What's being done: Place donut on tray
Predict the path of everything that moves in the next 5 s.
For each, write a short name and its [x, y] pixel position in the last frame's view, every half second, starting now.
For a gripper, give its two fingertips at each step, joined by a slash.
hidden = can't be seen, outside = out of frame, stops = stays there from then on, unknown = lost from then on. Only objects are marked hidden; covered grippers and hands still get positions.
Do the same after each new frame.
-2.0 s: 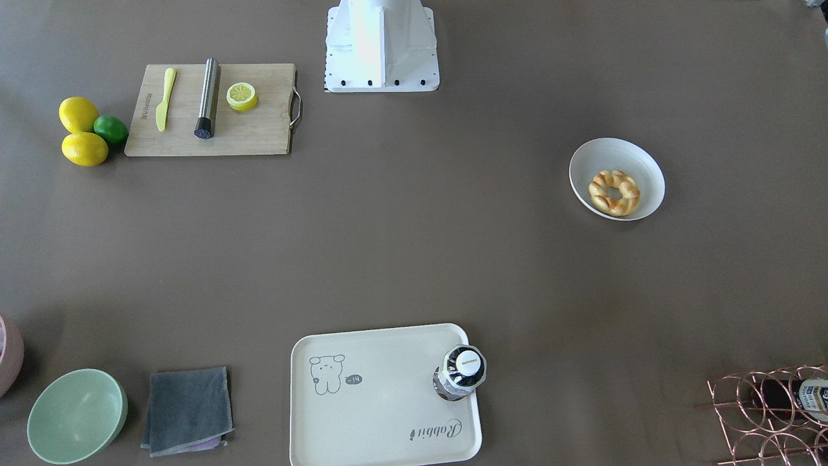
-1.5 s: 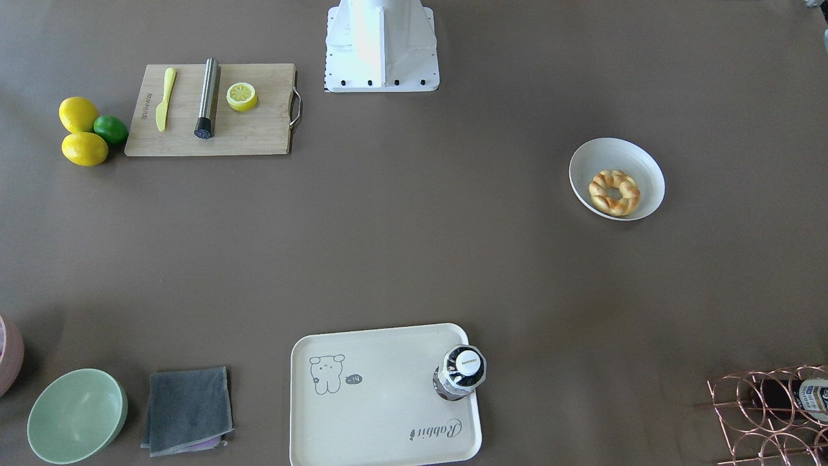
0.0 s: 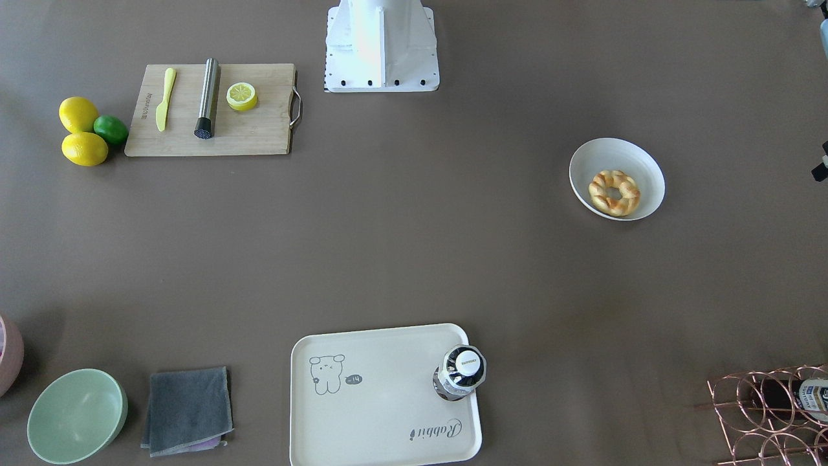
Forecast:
white shallow bowl: [617, 179] [617, 179] [617, 179] [617, 179] [617, 179] [617, 179] [608, 180] [599, 182] [527, 178] [443, 172] [367, 165]
golden twisted donut: [615, 193] [615, 193] [615, 193] [615, 193] [615, 193] [615, 193] [606, 195] [597, 196] [527, 193] [447, 188] [374, 182]
robot's left gripper: outside/[815, 178] [748, 205]/[703, 193] [719, 205]/[678, 194] [722, 204]/[684, 192] [695, 200]/[663, 189] [671, 196]/[654, 190] [654, 188]/[652, 187] [645, 190]/[644, 189] [595, 213]/[594, 213] [503, 196]/[501, 195] [416, 165]/[415, 165]
robot's right gripper: outside outside outside [34, 224]/outside [83, 221]/[36, 225] [88, 220]/[41, 224] [90, 218]/[42, 224] [104, 215]/[57, 222] [147, 212]/[100, 222] [161, 207]/[116, 216] [187, 200]/[142, 209]

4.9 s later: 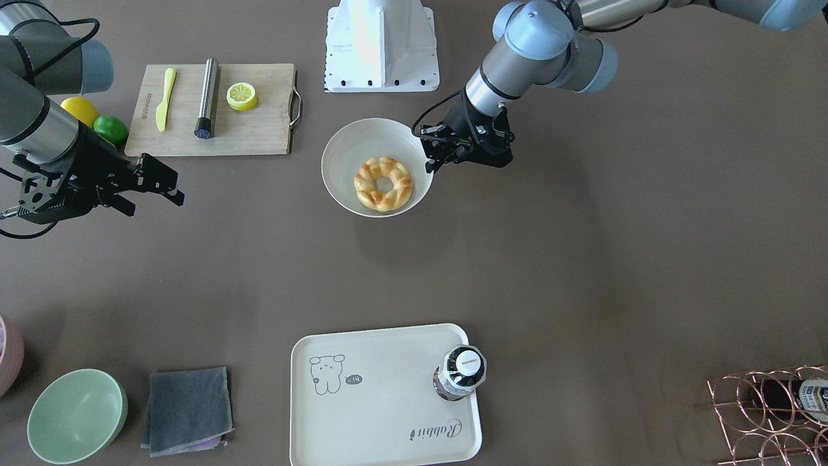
white shallow bowl: [376, 167] [331, 157] [306, 160] [291, 168] [283, 172] [284, 173] [284, 174] [284, 174] [287, 186] [299, 223] [311, 260]
golden twisted donut: [383, 184] [338, 173] [314, 175] [299, 184] [292, 188] [292, 189] [293, 189] [293, 189] [297, 201] [308, 240] [318, 279]
robot's left gripper: [431, 171]/[430, 171] [376, 150]/[374, 150] [359, 160]/[358, 160] [342, 166]/[340, 166] [340, 167]/[338, 167] [341, 168]/[339, 168] [340, 166]/[338, 166] [339, 164]/[338, 164] [350, 160]/[337, 159] [376, 153]/[338, 148] [436, 146]/[392, 138]
robot's right gripper: [181, 202]/[136, 212] [219, 186]/[175, 195] [248, 166]/[211, 173] [253, 164]/[226, 169] [245, 166]/[222, 169] [238, 169]/[220, 171] [232, 171]/[231, 171] [233, 170]/[232, 170] [227, 172]/[226, 172] [228, 180]/[227, 180] [243, 230]/[242, 230]

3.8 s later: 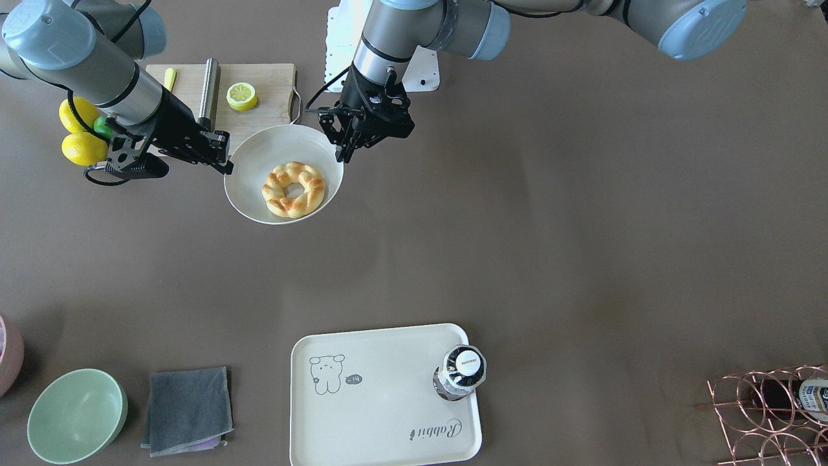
white shallow bowl: [283, 175] [295, 212] [307, 249] [319, 288] [333, 355] [341, 366] [350, 376] [357, 386] [355, 389] stops
golden twisted donut: [294, 189] [304, 228] [315, 266] [326, 308] [339, 376] [347, 386] [355, 396] [362, 405] stops
robot's left gripper: [344, 160]/[340, 160] [363, 157]/[332, 153] [417, 145]/[372, 137] [485, 157]/[440, 149] [553, 171]/[508, 163] [594, 177]/[548, 169] [735, 190]/[686, 179] outside/[822, 188] outside outside outside
robot's right gripper: [230, 171]/[229, 171] [226, 175]/[225, 175] [236, 211]/[235, 211] [265, 272]/[264, 272] [277, 331]/[276, 330] [292, 361]/[291, 361] [303, 359]/[301, 359] [304, 359]/[303, 358] [313, 368]/[293, 361] [243, 385]/[189, 376] [15, 346]/outside

